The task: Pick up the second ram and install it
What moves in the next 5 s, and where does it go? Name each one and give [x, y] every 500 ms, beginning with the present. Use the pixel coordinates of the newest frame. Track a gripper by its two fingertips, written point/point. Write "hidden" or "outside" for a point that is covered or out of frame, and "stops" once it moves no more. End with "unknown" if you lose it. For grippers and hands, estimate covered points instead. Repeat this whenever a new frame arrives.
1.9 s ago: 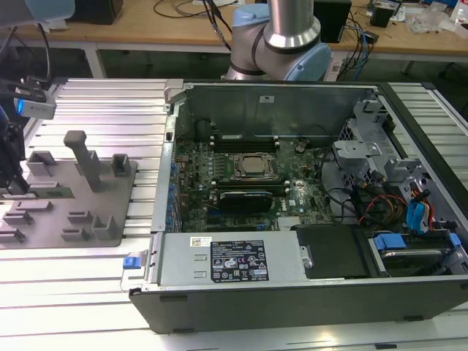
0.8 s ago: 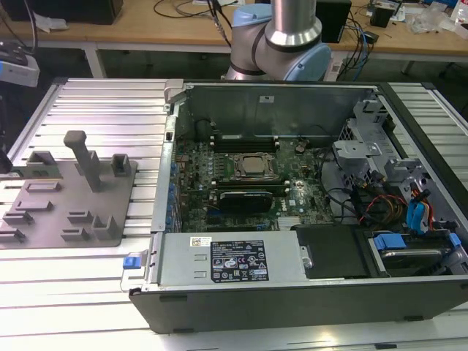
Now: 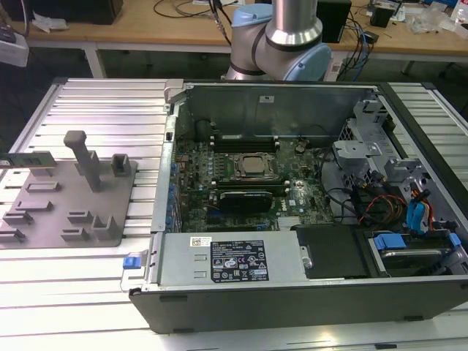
green RAM stick: [7, 160] [0, 146] [0, 128] [1, 121] [3, 120] [4, 119] [6, 118] [13, 118] [29, 118] [44, 118] [61, 118]
gripper: outside outside outside outside outside outside outside [10, 129]/[10, 129] [26, 129]/[26, 129] [38, 129]/[38, 129] [61, 128]/[61, 128]

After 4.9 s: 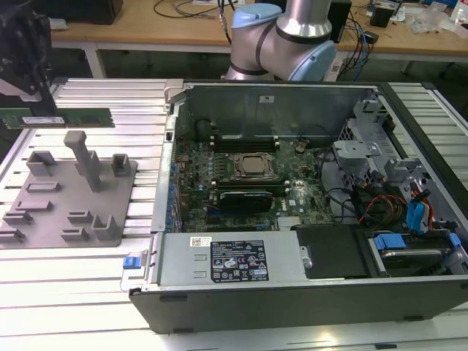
green RAM stick: [57, 118] [77, 118] [96, 118] [116, 118] [141, 118] [167, 118] [193, 118] [222, 119] [239, 120] [257, 121] [260, 126]
gripper: [57, 129]/[57, 129] [82, 128]/[82, 128] [99, 128]/[99, 128] [117, 128]/[117, 128] [139, 128]/[139, 128] [162, 128]/[162, 128] [183, 128]/[183, 128] [213, 128]/[213, 128] [232, 128]/[232, 128] [249, 129]/[249, 129] [258, 131]/[258, 131]

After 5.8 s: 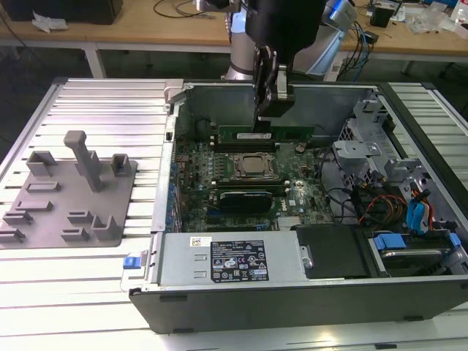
green RAM stick: [266, 134] [265, 133] [263, 133] [262, 133] [261, 133] [259, 134] [258, 137] [257, 142] [257, 147] [258, 150] [258, 152]
gripper: [258, 142]/[258, 142] [257, 144]/[257, 144] [255, 141]/[255, 141] [254, 139]/[254, 139] [253, 138]/[253, 138] [252, 142]/[252, 142] [250, 143]/[250, 143] [249, 149]/[249, 149] [249, 154]/[249, 154] [251, 156]/[251, 156] [251, 159]/[251, 159]

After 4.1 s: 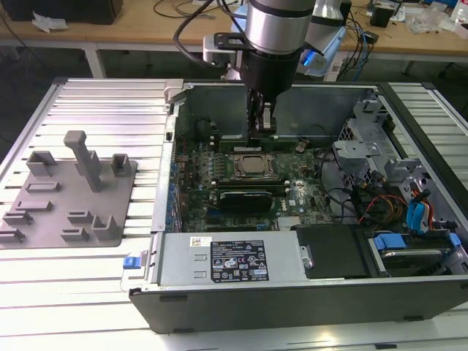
green RAM stick: [257, 148] [258, 150] [258, 152] [258, 154] [258, 156] [258, 158] [258, 161] [257, 163] [256, 166] [255, 169] [253, 172]
gripper: [249, 154]/[249, 154] [251, 156]/[251, 156] [251, 160]/[251, 160] [251, 161]/[251, 161] [251, 161]/[251, 161] [251, 162]/[251, 162] [251, 166]/[251, 166] [250, 169]/[250, 169] [250, 173]/[250, 173] [249, 177]/[249, 177] [246, 178]/[246, 178]

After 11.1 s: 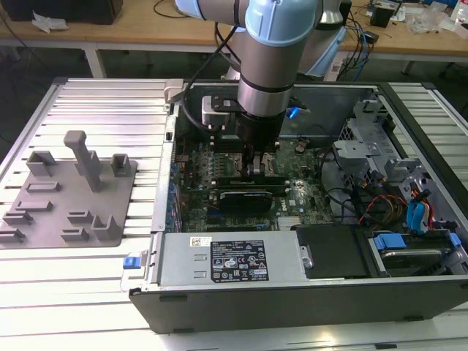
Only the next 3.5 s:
gripper: [244, 188]/[244, 188] [244, 189]/[244, 189] [244, 187]/[244, 190] [245, 181]/[245, 184] [252, 181]/[252, 184] stops

